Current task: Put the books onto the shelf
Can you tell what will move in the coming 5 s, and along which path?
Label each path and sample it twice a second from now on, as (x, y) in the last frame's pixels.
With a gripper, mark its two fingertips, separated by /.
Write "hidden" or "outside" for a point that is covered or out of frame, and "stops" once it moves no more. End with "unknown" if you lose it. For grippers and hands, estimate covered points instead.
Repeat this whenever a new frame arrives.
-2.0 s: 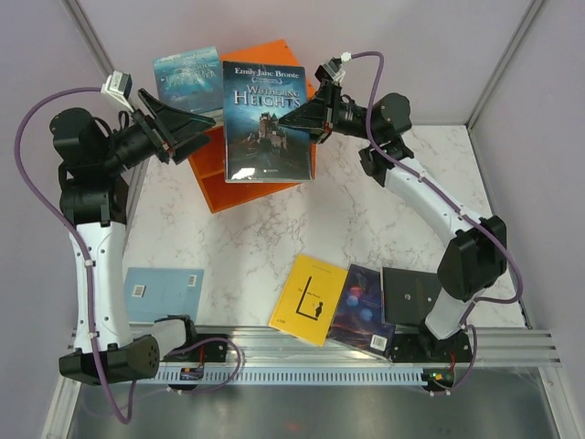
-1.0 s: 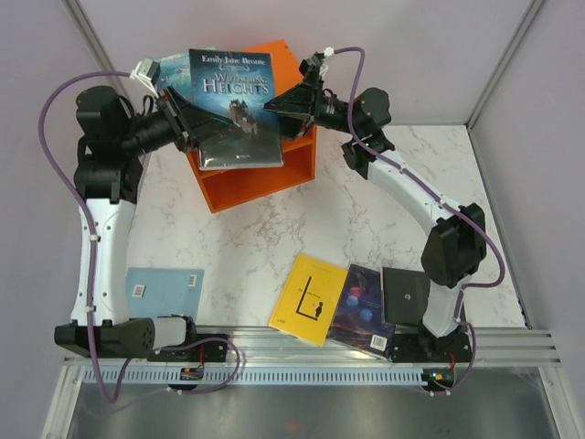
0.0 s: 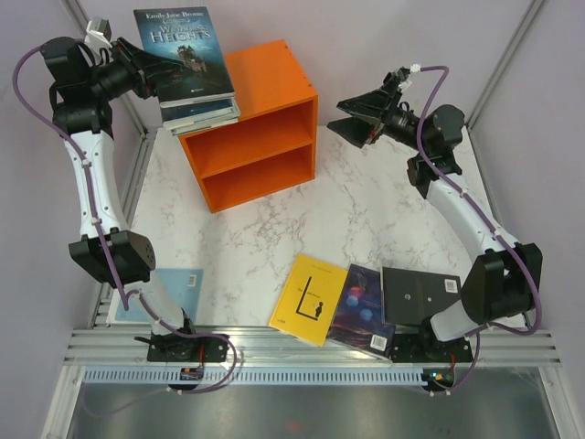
Wuthering Heights book: (185, 56) (187, 73) (187, 78) stops
light blue book: (163, 295) (163, 295) (163, 295) (163, 295) (163, 295) (163, 295) (163, 295) (163, 295) (163, 295) (169, 295) (212, 288)
robot's left gripper: (182, 69)/(182, 63) (185, 87)/(186, 80) (173, 90)/(176, 74) (143, 96)/(148, 79) (115, 161)/(125, 138) (151, 241)/(164, 218) (148, 280)/(160, 262) (118, 289)/(124, 271) (117, 294)/(121, 279) (126, 290)/(131, 275) (182, 262)/(189, 248)
robot's right gripper: (338, 104)/(330, 123) (337, 109)/(329, 128) (336, 110)/(329, 129) (336, 112)/(329, 130) (281, 153)/(290, 164) (224, 266)/(242, 263) (253, 269)/(271, 268) (265, 277)/(282, 276) (274, 286)/(290, 285) (277, 281)/(293, 281) (290, 272)/(306, 274)

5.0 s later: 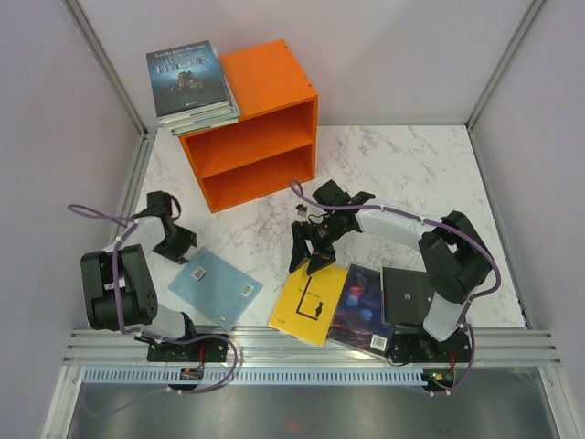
light blue book: (216, 287) (239, 291) (239, 291) (238, 292) (236, 297) (234, 302) (247, 286) (300, 191) (312, 108) (295, 76) (280, 83)
robot's left gripper: (188, 261)/(196, 248) (216, 248)/(228, 236) (209, 293)/(218, 283) (218, 304)/(227, 297) (215, 306)/(223, 301) (213, 308)/(220, 304) (215, 279)/(225, 271) (197, 245)/(208, 236) (191, 250)/(201, 241) (193, 248)/(205, 239) (199, 242)/(213, 235)
robot's right gripper: (291, 271)/(307, 273) (285, 260)/(301, 262) (268, 253)/(284, 255) (246, 273)/(261, 273) (245, 277)/(254, 280) (239, 299)/(241, 301) (249, 294)/(250, 296) (307, 199)/(309, 200) (335, 93)/(337, 94) (304, 71)/(305, 74) (279, 59)/(286, 78)

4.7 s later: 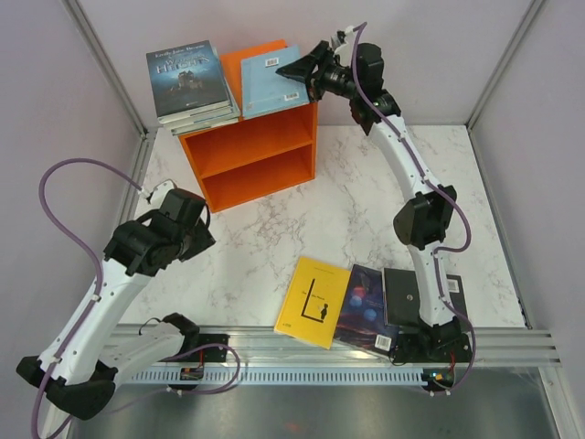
light blue book: (274, 82) (286, 83) stops
yellow book: (313, 302) (313, 302) (313, 302) (313, 302) (313, 301) (314, 300) (309, 285) (296, 253) (294, 237) (294, 230) (305, 204)
robot's left gripper: (198, 245)/(211, 237) (200, 241)/(213, 233) (203, 243)/(216, 236) (245, 272)/(265, 265) (281, 292)/(299, 289) (308, 304)/(320, 301) (304, 296)/(307, 295) (296, 254)/(298, 252) (295, 237)/(296, 235) (295, 229)/(295, 227) (294, 221)/(294, 218)
robot's right gripper: (278, 71)/(284, 84) (321, 52)/(330, 72) (325, 79)/(338, 97) (356, 194)/(379, 209) (339, 275)/(359, 284) (337, 289)/(352, 298) (331, 271)/(354, 282) (318, 248)/(336, 261) (316, 235)/(321, 249) (319, 239)/(319, 246) (316, 233)/(316, 234)

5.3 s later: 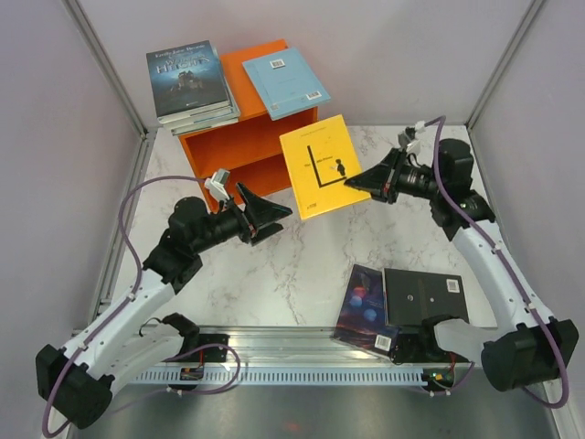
yellow book: (324, 166) (318, 92) (305, 65) (293, 65) (296, 70) (305, 71) (285, 78) (279, 81) stops
robot's left gripper: (283, 224)/(290, 209) (265, 244)/(278, 231) (261, 239)/(277, 226) (255, 232)/(271, 220) (257, 233)/(273, 221) (257, 236)/(273, 224) (257, 240)/(273, 228) (256, 239)/(272, 228) (256, 240)/(271, 228) (253, 243)/(268, 232) (252, 245)/(267, 234)
robot's right gripper: (345, 185)/(346, 186) (349, 114)/(349, 115) (318, 67)/(318, 69) (311, 80)/(311, 82) (318, 71)/(320, 81) (331, 76)/(332, 80) (309, 83)/(310, 86) (315, 71)/(319, 84) (334, 66)/(340, 80) (321, 84)/(322, 87) (340, 86)/(347, 96)

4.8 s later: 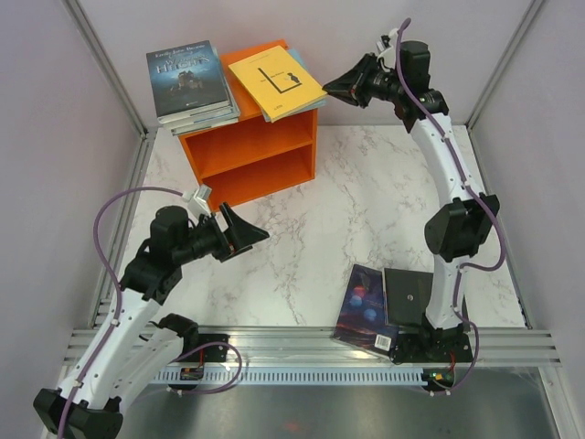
dark purple book with planets: (368, 311) (368, 311) (368, 311) (369, 310) (368, 308) (338, 269) (305, 221) (298, 205) (295, 197) (311, 167) (323, 111)
robot's left gripper: (252, 244)/(267, 233) (260, 252)/(278, 242) (298, 299)/(320, 296) (334, 321)/(354, 318) (361, 325)/(364, 324) (323, 288)/(326, 286) (305, 236)/(307, 233) (298, 227)/(299, 223) (298, 214)/(298, 210) (296, 226)/(299, 207) (270, 244)/(279, 228)
robot's right gripper: (324, 88)/(326, 90) (393, 116)/(407, 130) (397, 245)/(415, 257) (397, 281)/(414, 293) (395, 286)/(412, 297) (374, 228)/(395, 245) (331, 228)/(348, 245) (326, 213)/(335, 231) (319, 204)/(320, 213) (321, 198)/(322, 202) (348, 132)/(349, 136)

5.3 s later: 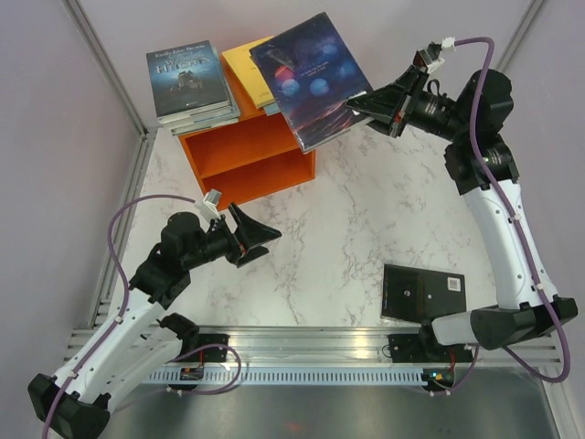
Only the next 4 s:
dark purple book with planets: (314, 82) (291, 35) (275, 61) (279, 69) stops
robot's left gripper: (268, 247)/(279, 232) (265, 246)/(277, 231) (253, 246)/(267, 232) (250, 248)/(265, 234) (251, 248)/(266, 233) (259, 245)/(275, 230) (316, 272)/(339, 264) (336, 287)/(357, 283) (315, 285)/(336, 280)
robot's right gripper: (349, 102)/(348, 106) (313, 51)/(313, 56) (294, 72)/(295, 77) (291, 76)/(295, 93) (301, 97)/(307, 120) (348, 100)/(351, 121) (416, 233)/(437, 255) (467, 267)/(484, 288) (439, 267)/(453, 290)

